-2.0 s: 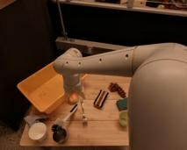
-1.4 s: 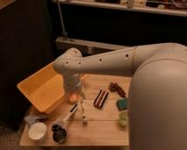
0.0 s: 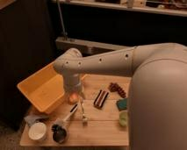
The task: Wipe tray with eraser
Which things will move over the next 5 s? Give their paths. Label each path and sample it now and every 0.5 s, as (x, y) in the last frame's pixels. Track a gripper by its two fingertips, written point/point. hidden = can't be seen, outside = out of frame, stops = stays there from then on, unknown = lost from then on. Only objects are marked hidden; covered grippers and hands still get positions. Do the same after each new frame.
black and white striped eraser: (101, 99) (101, 99) (101, 99) (101, 99) (101, 99) (101, 99) (101, 99) (101, 99) (100, 99) (99, 97) (96, 86)
robot's right gripper: (66, 98)/(84, 97) (66, 98)/(85, 96) (78, 88)/(95, 89) (94, 90)/(109, 94) (96, 91)/(110, 97) (96, 92)/(110, 98) (94, 93)/(108, 98) (92, 94)/(106, 98) (95, 97)/(104, 99) (98, 95)/(99, 96) (99, 86)/(100, 87)

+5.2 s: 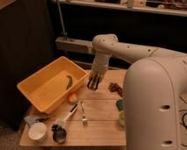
black and white striped eraser: (94, 81) (80, 74) (67, 72) (64, 77) (60, 84) (52, 87) (49, 86) (52, 82) (58, 82) (64, 81) (59, 88)
robot's right gripper: (96, 81)/(97, 81) (80, 70)/(82, 70) (68, 71)/(69, 71) (63, 77)/(65, 76) (60, 83)/(61, 83) (53, 86)/(55, 85) (47, 86)/(49, 85) (51, 79)/(53, 79) (60, 79)/(61, 79) (66, 80)/(67, 80) (58, 86)/(59, 86)

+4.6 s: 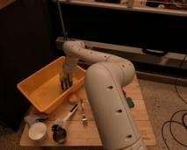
black and white striped eraser: (66, 81) (57, 90) (50, 91) (48, 87) (56, 80) (67, 80) (61, 87) (52, 95) (46, 94) (51, 85) (61, 79)
robot's right gripper: (65, 81)/(66, 81) (57, 88)/(58, 87) (49, 89)/(50, 89) (47, 86)/(48, 86) (55, 79)/(56, 79) (66, 78)/(67, 78) (62, 83)/(63, 83) (51, 93)/(52, 93) (43, 92)/(45, 92) (50, 83)/(51, 82) (60, 78)/(61, 77)

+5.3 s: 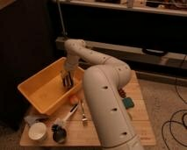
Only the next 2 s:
black and white striped eraser: (67, 80) (62, 86) (52, 96) (46, 95) (52, 85)
robot's right gripper: (67, 78)/(68, 78) (64, 83)/(65, 83) (51, 94)/(52, 94) (45, 93)/(46, 93) (51, 83)/(52, 83)

